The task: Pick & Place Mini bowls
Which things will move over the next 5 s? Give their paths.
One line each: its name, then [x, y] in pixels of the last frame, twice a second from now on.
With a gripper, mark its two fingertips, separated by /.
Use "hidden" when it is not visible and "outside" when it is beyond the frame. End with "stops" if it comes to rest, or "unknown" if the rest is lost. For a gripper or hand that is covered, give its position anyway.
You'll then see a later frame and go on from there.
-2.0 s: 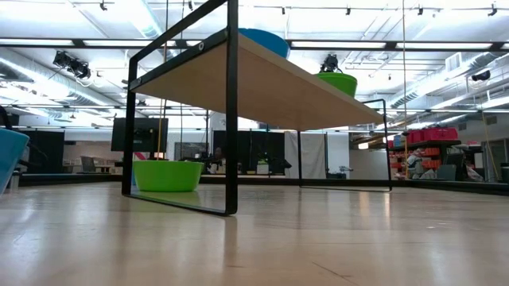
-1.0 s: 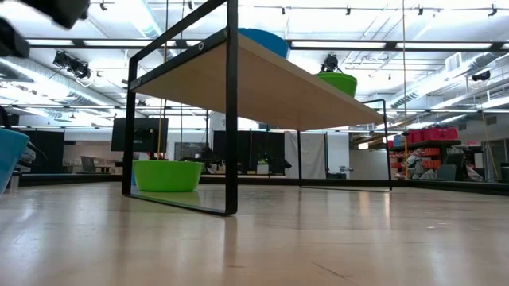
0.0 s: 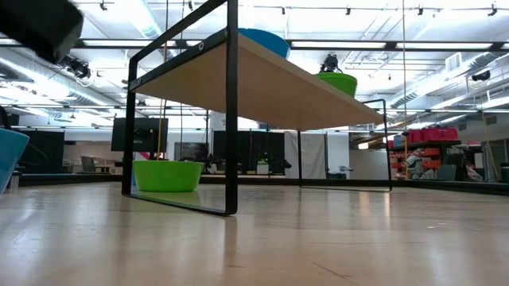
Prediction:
blue bowl: [6, 158] [6, 158] [6, 158] [6, 158] [6, 158] [6, 158] [6, 156] [4, 150] [2, 144] hidden hidden

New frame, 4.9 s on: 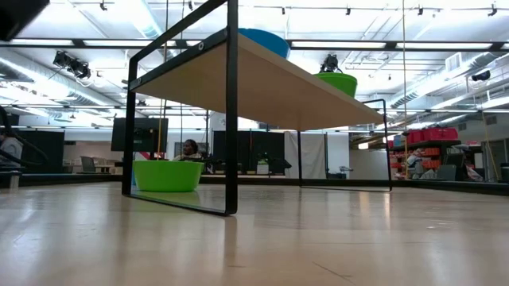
blue bowl: hidden hidden hidden hidden hidden hidden hidden [253, 8] [255, 15] [249, 16] [247, 18]
robot's left gripper: outside outside outside outside outside outside outside [224, 19]/[224, 19] [228, 34]/[228, 34] [220, 37]/[220, 37] [218, 43]/[218, 43]

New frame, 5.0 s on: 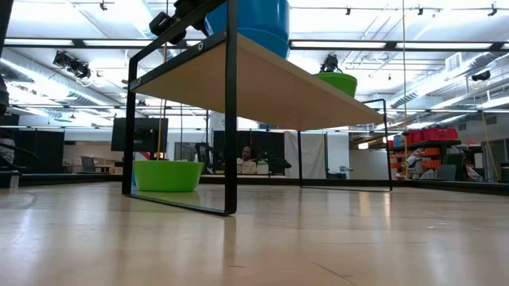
blue bowl: [247, 18] [247, 26] [250, 45] stops
robot's left gripper: [218, 43]/[218, 43] [216, 50]/[216, 50] [217, 53]/[223, 47] [217, 46]/[228, 34] [230, 3]/outside [187, 31]/[193, 23] [189, 35]/[193, 28] [179, 50]/[183, 44] [153, 78]/[159, 75] [152, 99]/[160, 96] [149, 130]/[158, 127]

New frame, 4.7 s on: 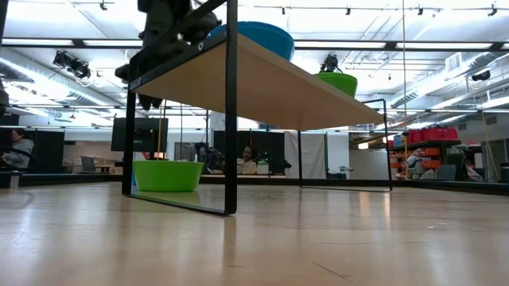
robot's left gripper: [150, 112]/[159, 109] [148, 141]/[157, 139] [147, 157]/[157, 155] [145, 166]/[154, 164] [145, 166]/[154, 164] [146, 165]/[154, 164] [149, 165]/[150, 164] [150, 164]/[150, 164] [146, 156]/[146, 156] [153, 127]/[153, 127] [175, 85]/[175, 85]

